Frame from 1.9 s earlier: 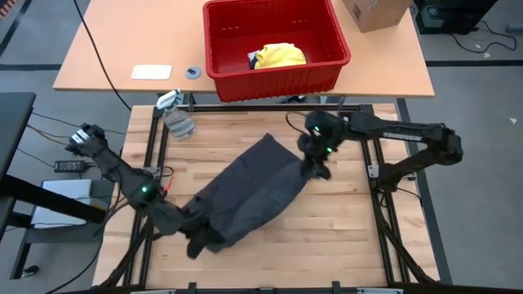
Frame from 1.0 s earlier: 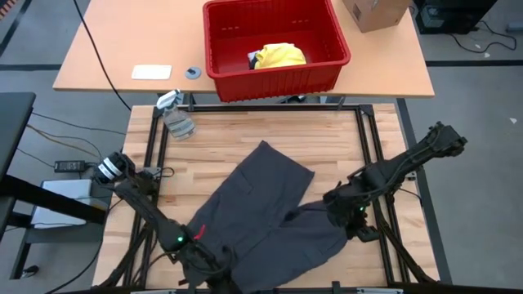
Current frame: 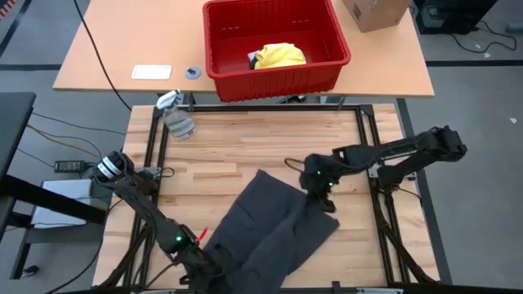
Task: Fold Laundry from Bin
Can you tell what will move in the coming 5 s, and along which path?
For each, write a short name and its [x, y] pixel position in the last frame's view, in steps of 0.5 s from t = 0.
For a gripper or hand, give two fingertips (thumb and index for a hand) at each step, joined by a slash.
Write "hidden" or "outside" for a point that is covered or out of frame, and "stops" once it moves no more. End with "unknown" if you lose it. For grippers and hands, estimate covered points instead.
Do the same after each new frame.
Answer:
dark gray cargo shorts: [266, 235] [255, 227] [248, 224] [263, 205] [267, 205] [262, 206] [258, 198] [270, 180] [270, 184] [264, 187] [259, 187]
robot's left gripper: [226, 290]/[226, 290] [214, 263]/[214, 263] [200, 237]/[200, 238] [224, 196]/[224, 197] [220, 194]/[220, 194] [206, 212]/[206, 212] [208, 195]/[208, 195] [225, 172]/[225, 172] [223, 187]/[223, 187] [215, 228]/[215, 228] [201, 203]/[202, 204]
robot's right gripper: [305, 203]/[305, 203] [295, 183]/[294, 182] [289, 191]/[289, 190] [313, 187]/[313, 187] [312, 186]/[312, 186] [298, 184]/[298, 184] [292, 171]/[292, 171] [313, 152]/[314, 152] [312, 159]/[313, 159] [319, 186]/[319, 186] [290, 164]/[290, 163]

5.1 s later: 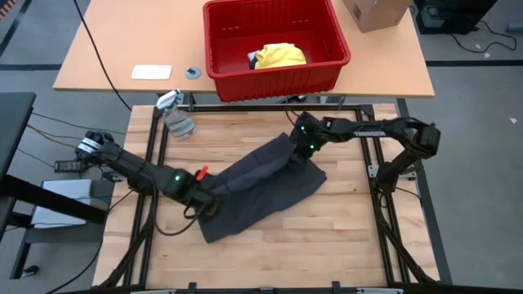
dark gray cargo shorts: [258, 187] [257, 173] [256, 172] [256, 172] [261, 180] [265, 186] [267, 191] [265, 193] [261, 197] [258, 202] [259, 203]
robot's left gripper: [203, 200]/[203, 201] [197, 181]/[202, 185] [195, 190]/[205, 196] [238, 199]/[245, 204] [237, 211]/[243, 216] [232, 213]/[238, 218] [233, 208]/[237, 213] [223, 202]/[225, 209] [216, 195]/[220, 200] [214, 197]/[217, 202] [212, 199]/[215, 203]
robot's right gripper: [289, 161]/[289, 161] [282, 129]/[284, 126] [280, 142]/[283, 136] [291, 168]/[294, 162] [307, 194]/[309, 189] [293, 194]/[295, 188] [298, 194]/[302, 188] [290, 202]/[293, 197] [291, 190]/[296, 187] [288, 221]/[292, 220] [279, 192]/[284, 190]

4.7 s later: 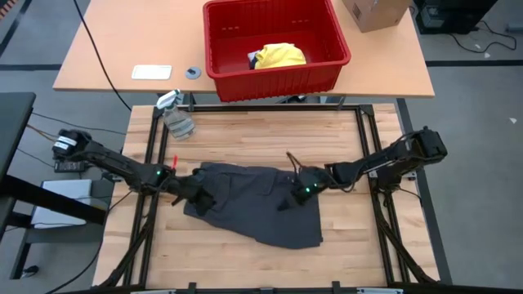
dark gray cargo shorts: [257, 204] [260, 202] [262, 201] [265, 205] [270, 214] [270, 218] [270, 222] stops
robot's left gripper: [214, 199]/[216, 204] [213, 197]/[215, 201] [233, 177]/[235, 182] [235, 172]/[239, 172] [227, 200]/[230, 200] [218, 197]/[222, 198] [227, 190]/[230, 191] [230, 200]/[232, 202] [238, 188]/[240, 188] [216, 199]/[222, 199] [210, 200]/[223, 200]
robot's right gripper: [276, 209]/[279, 208] [297, 194]/[302, 190] [288, 208]/[291, 205] [300, 196]/[303, 191] [284, 191]/[284, 186] [294, 206]/[294, 202] [276, 187]/[277, 184] [265, 184]/[263, 178] [264, 179]/[263, 175] [264, 179]/[264, 178] [260, 172]/[263, 165]

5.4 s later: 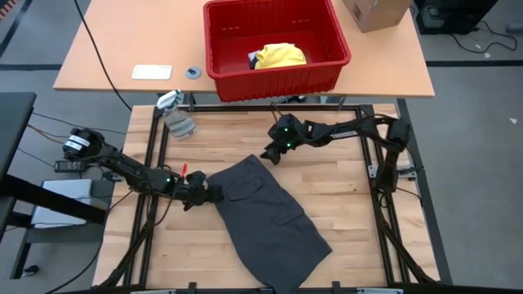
dark gray cargo shorts: [270, 223] [270, 223] [272, 223] [274, 224] [276, 227] [276, 219] [261, 172] [260, 144] [265, 131] [264, 119] [266, 159]
robot's left gripper: [212, 198]/[223, 196] [214, 184]/[225, 183] [221, 181]/[230, 180] [228, 178]/[235, 178] [237, 183]/[239, 184] [246, 180]/[246, 182] [240, 139]/[240, 141] [246, 139]/[246, 142] [257, 146]/[258, 149] [246, 95]/[247, 98] [257, 186]/[258, 188]
robot's right gripper: [260, 157]/[264, 150] [253, 172]/[257, 165] [257, 176]/[262, 170] [258, 176]/[262, 170] [262, 181]/[262, 181] [259, 173]/[259, 172] [257, 122]/[257, 121] [275, 120]/[275, 118] [275, 120]/[275, 118] [283, 94]/[283, 92] [289, 178]/[289, 177]

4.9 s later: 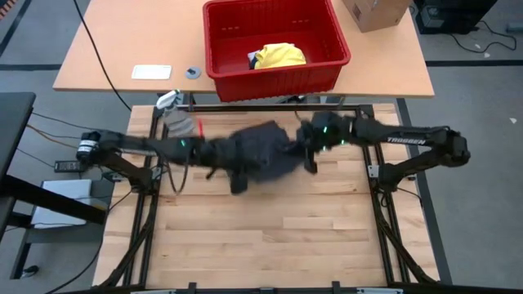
dark gray cargo shorts: [266, 152] [269, 178] [268, 170] [268, 167] [268, 167] [268, 167] [260, 170] [222, 201] [191, 217] stops
robot's left gripper: [259, 168]/[259, 170] [254, 180]/[255, 181] [252, 148]/[253, 148] [246, 148]/[254, 150] [247, 138]/[254, 141] [270, 155]/[275, 159] [262, 175]/[266, 179] [226, 208]/[229, 213] [188, 228]/[191, 235] [189, 236]/[195, 241] [213, 237]/[219, 239]
robot's right gripper: [287, 156]/[286, 155] [287, 179]/[287, 178] [285, 151]/[288, 148] [287, 145]/[290, 140] [287, 148]/[290, 142] [287, 145]/[291, 139] [287, 147]/[291, 142] [287, 149]/[291, 144] [287, 149]/[291, 144] [281, 154]/[284, 150] [280, 161]/[281, 157]

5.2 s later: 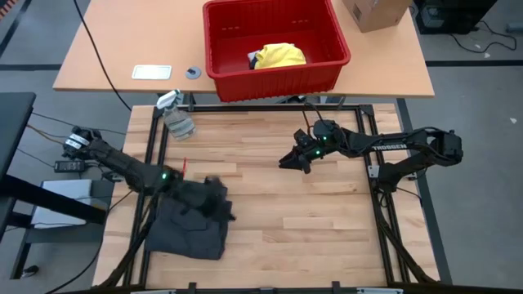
red plastic bin: [275, 47] [275, 47] [275, 47] [275, 47] [275, 47] [275, 47] [274, 49] [270, 55] [267, 58] stops
yellow garment: [279, 56] [279, 56] [279, 56] [279, 56] [279, 56] [279, 56] [279, 57] [278, 64] stops
hand on the left: outside outside outside [225, 264]/[217, 247] [254, 235]/[246, 219] [256, 229]/[246, 214] [255, 231]/[245, 215] [249, 246]/[244, 228] [249, 249]/[245, 232] [254, 243]/[246, 227] [257, 239]/[248, 225]
hand on the right: outside outside outside outside outside [341, 287]/[355, 274] [337, 284]/[351, 270] [336, 283]/[349, 268] [338, 280]/[351, 266] [339, 276]/[353, 263] [340, 273]/[355, 261]
robot's left gripper: [232, 215]/[236, 218] [243, 151]/[246, 155] [235, 85]/[235, 87] [256, 43]/[257, 47] [264, 38]/[269, 44] [266, 53]/[271, 57] [261, 49]/[265, 52] [265, 72]/[268, 76] [256, 72]/[258, 75] [264, 58]/[269, 63] [268, 64]/[269, 64]
robot's right gripper: [279, 166]/[279, 162] [272, 147]/[273, 143] [287, 89]/[292, 88] [292, 81]/[298, 82] [304, 73]/[311, 73] [315, 65]/[323, 65] [302, 71]/[308, 70] [304, 69]/[310, 68] [303, 70]/[309, 68] [308, 64]/[315, 61] [308, 65]/[315, 62]

